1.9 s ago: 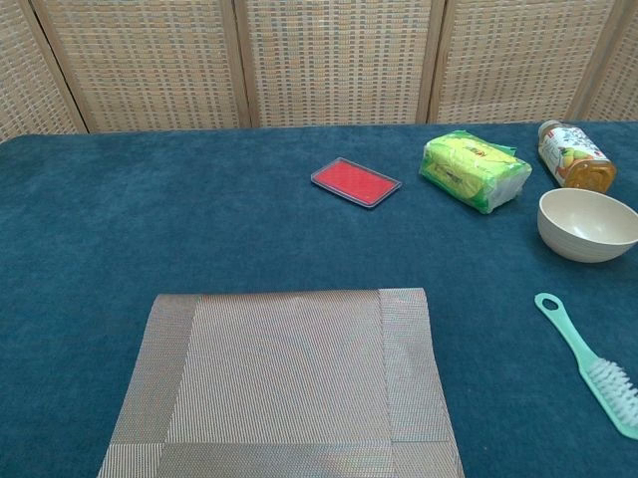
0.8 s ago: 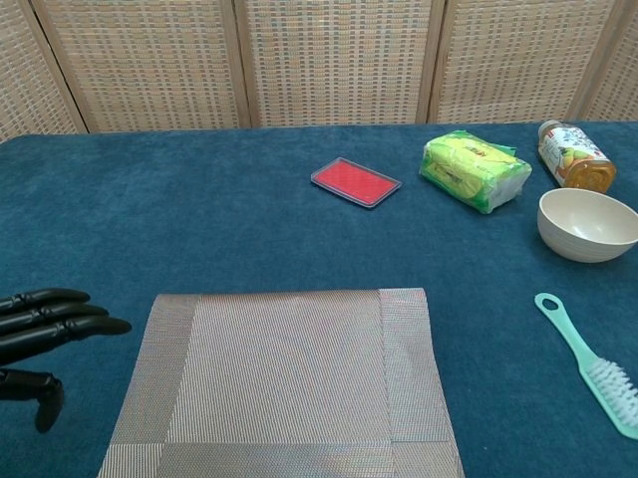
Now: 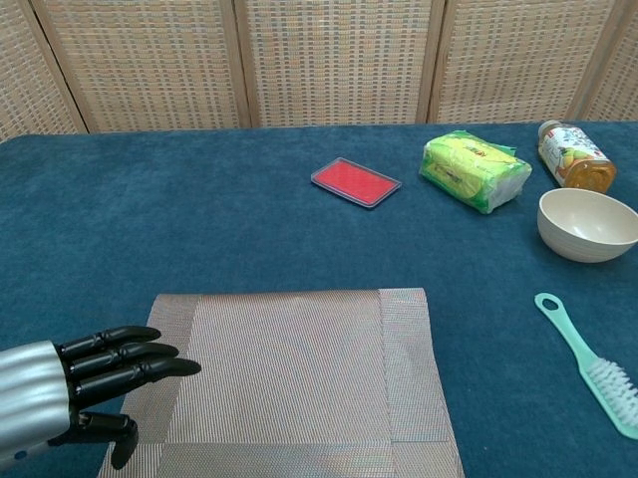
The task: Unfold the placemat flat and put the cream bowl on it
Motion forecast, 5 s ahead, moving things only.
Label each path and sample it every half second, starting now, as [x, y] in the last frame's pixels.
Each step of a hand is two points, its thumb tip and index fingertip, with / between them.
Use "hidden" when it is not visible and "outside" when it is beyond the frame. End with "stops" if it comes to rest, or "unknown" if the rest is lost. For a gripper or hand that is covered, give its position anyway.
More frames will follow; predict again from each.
grey woven placemat: [287, 388] [289, 387] [291, 385] [294, 383] [297, 380] [285, 359] [293, 307] [294, 334] stops
left robot hand: [85, 476]/[117, 466] [101, 476]/[132, 469] [115, 476]/[139, 471] [128, 468]/[140, 474] [151, 417]/[159, 424] [198, 250]/[205, 250] [182, 150]/[188, 143] [166, 173]/[179, 90] [65, 116]/[59, 23] outside outside
right robot hand: outside outside outside outside outside outside outside outside outside [636, 373]/[536, 300] [586, 457]/[457, 398]

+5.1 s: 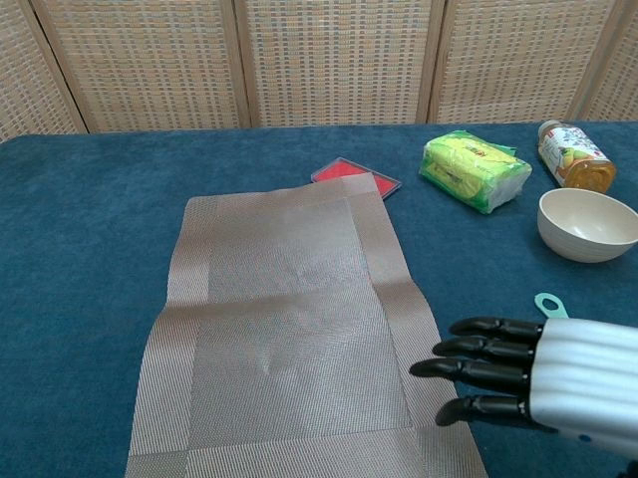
grey woven placemat: [294, 334] [294, 334] [293, 332] [286, 327] [293, 334] [338, 343] [404, 304] [404, 253] [401, 271] stops
left robot hand: outside outside outside outside outside outside outside outside outside [73, 224]/[133, 130] [169, 265]/[230, 207]
right robot hand: [573, 476]/[438, 422] [512, 476]/[387, 427] [472, 468]/[369, 423] [429, 419]/[384, 408] [418, 402]/[402, 408] [479, 385]/[468, 391] [509, 219]/[497, 219] [518, 108]/[428, 108] outside outside outside

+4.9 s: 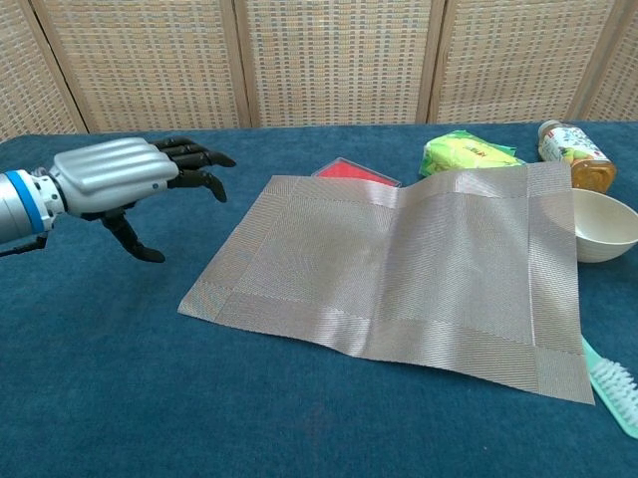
grey woven placemat: [401, 271] [401, 271] [401, 271] [417, 272] [424, 274] [425, 274] [424, 276] [405, 286] [354, 307] [311, 326] [284, 339]
left robot hand: [163, 259]/[224, 200] [187, 283]/[248, 231] [195, 289]/[254, 241] [214, 284]/[262, 247] [221, 283]/[263, 255] [218, 285]/[251, 267] [224, 273]/[237, 271] [207, 274]/[211, 279] [149, 306]/[156, 310] [93, 347]/[104, 352] [56, 375]/[68, 380]

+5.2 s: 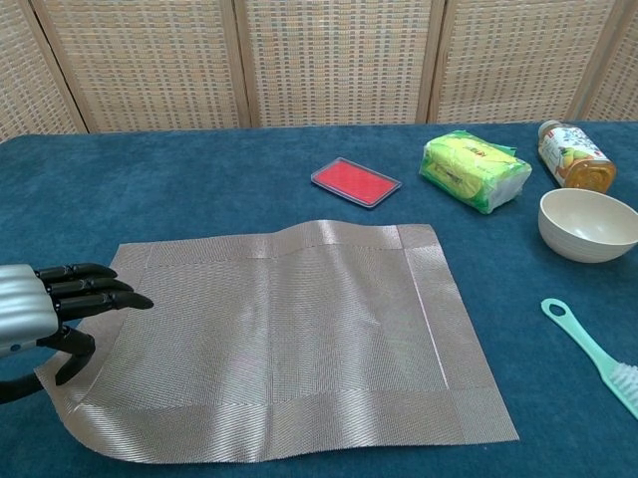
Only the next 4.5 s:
cream bowl: [588, 225] [588, 225] [588, 225] [588, 225] [586, 219] [558, 200] [498, 173] [351, 219] [277, 283] [279, 308]
left robot hand: [46, 379]/[58, 383] [9, 397]/[89, 341] [9, 281]/[100, 149] outside outside outside outside outside outside outside
right robot hand: outside outside outside outside [602, 267]/[575, 215] [562, 242]/[569, 226] [514, 221]/[520, 203] [389, 259]/[387, 243] [323, 312]/[318, 302] [326, 335]/[321, 326]

